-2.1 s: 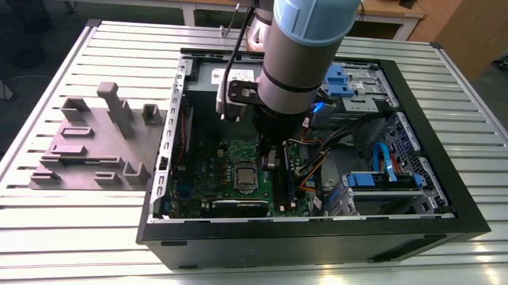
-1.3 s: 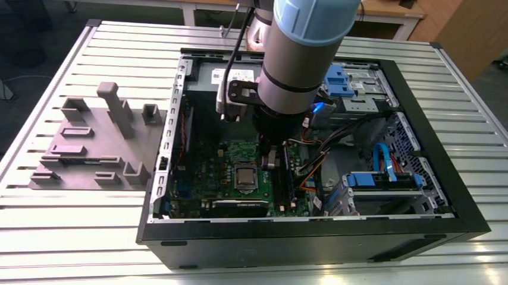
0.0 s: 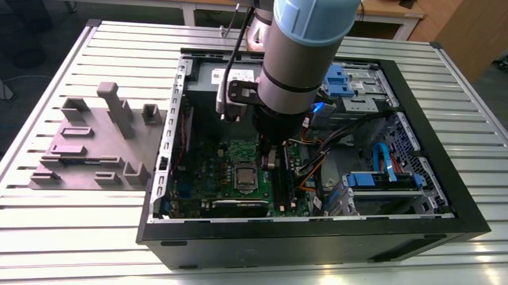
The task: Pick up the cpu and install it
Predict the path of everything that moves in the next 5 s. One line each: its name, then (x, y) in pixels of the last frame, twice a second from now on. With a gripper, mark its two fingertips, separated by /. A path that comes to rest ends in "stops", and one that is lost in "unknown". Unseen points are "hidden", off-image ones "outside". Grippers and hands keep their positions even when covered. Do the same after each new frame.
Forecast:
gripper: (263, 165)/(263, 165) (263, 165)/(263, 165) (263, 165)/(263, 165) (263, 165)/(263, 165) (263, 166)/(263, 167) (263, 169)/(263, 169) (263, 171)/(263, 171) (263, 173)/(263, 174) (263, 175)/(263, 175) stops

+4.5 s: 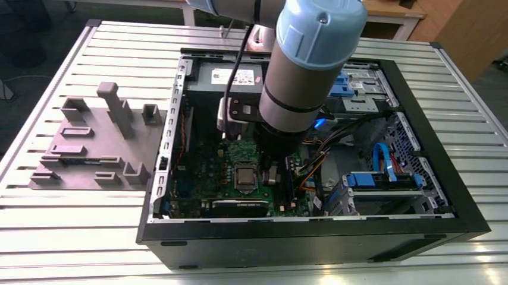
metal CPU socket lever: (259, 165) (259, 167) (259, 168) (259, 170) (259, 171) (259, 172) stops
gripper: (264, 177)/(264, 177) (264, 179)/(264, 179) (264, 180)/(264, 180) (264, 181)/(264, 181) (264, 182)/(264, 182) (264, 183)/(264, 183) (264, 184)/(264, 184) stops

